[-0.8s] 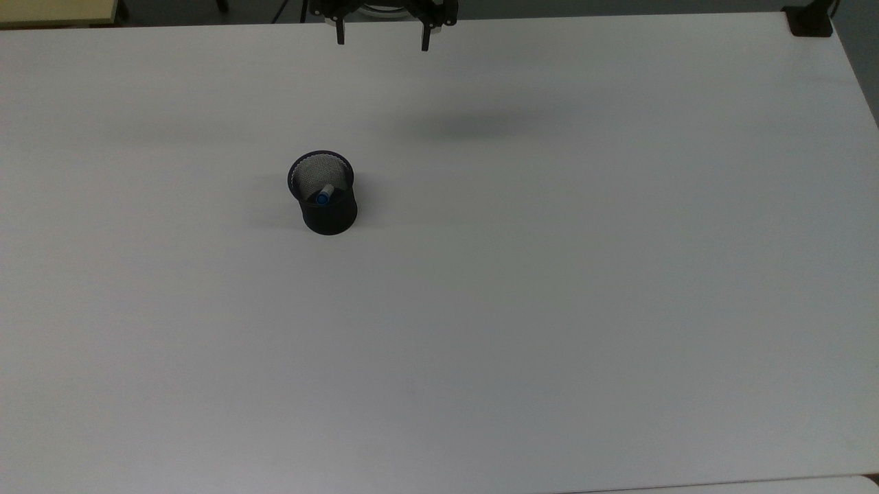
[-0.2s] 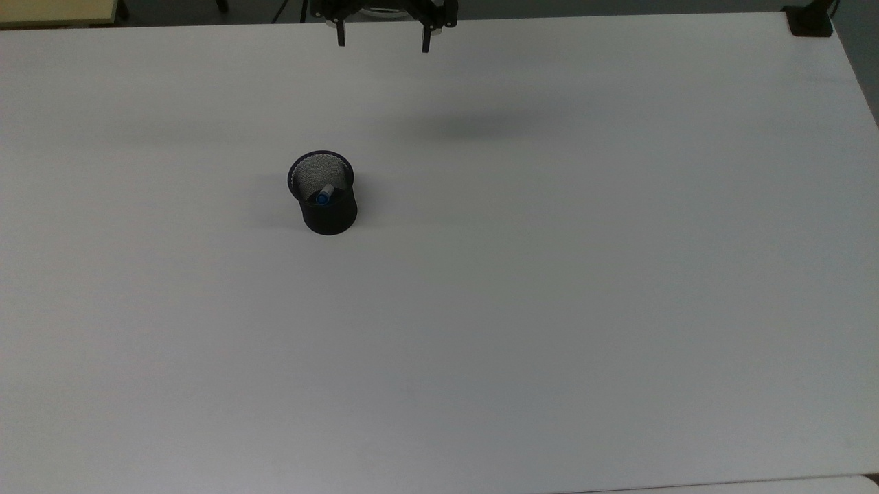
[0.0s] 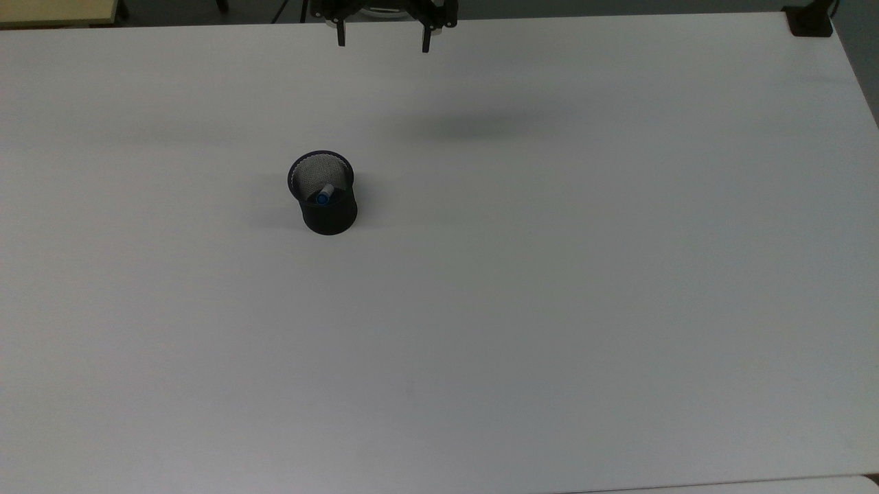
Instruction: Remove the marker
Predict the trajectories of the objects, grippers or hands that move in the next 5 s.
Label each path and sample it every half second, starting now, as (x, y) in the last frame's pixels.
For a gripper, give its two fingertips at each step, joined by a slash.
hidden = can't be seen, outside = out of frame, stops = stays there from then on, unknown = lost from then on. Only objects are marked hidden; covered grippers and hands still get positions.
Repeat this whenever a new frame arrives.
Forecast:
blue and white marker: (324, 195) (324, 195) (324, 195) (324, 195) (324, 195) (324, 195) (324, 195) (319, 196) (311, 189) (320, 158) (368, 141)
gripper: (347, 42)/(422, 48) (347, 42)/(422, 48) (347, 45)/(422, 51) (348, 50)/(423, 55) (331, 71)/(406, 76) (297, 144)/(364, 148) (295, 194)/(340, 196) (306, 206)/(328, 207) (308, 204)/(321, 205) (296, 155)/(311, 155) (367, 146)/(382, 145)

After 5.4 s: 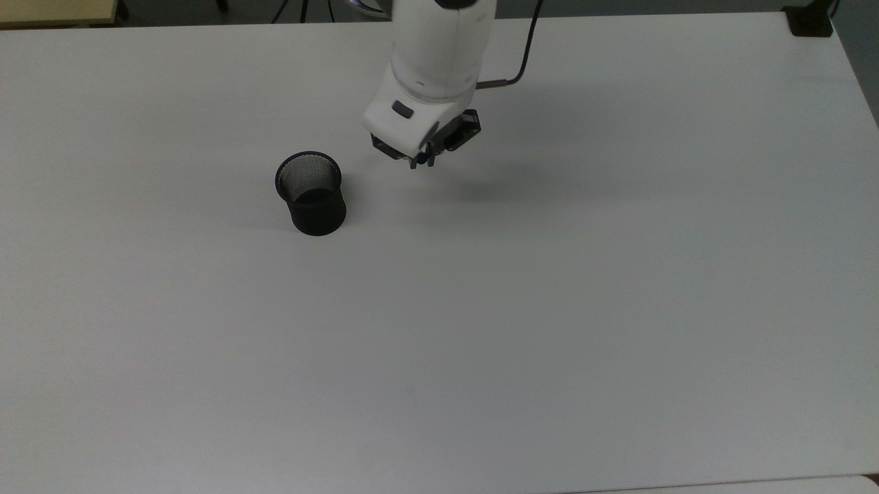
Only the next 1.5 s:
blue and white marker: (422, 156) hidden (431, 189) (424, 189)
gripper: (416, 165)/(429, 163) (437, 181)/(450, 180) (426, 196)/(465, 191) (397, 140)/(466, 135)

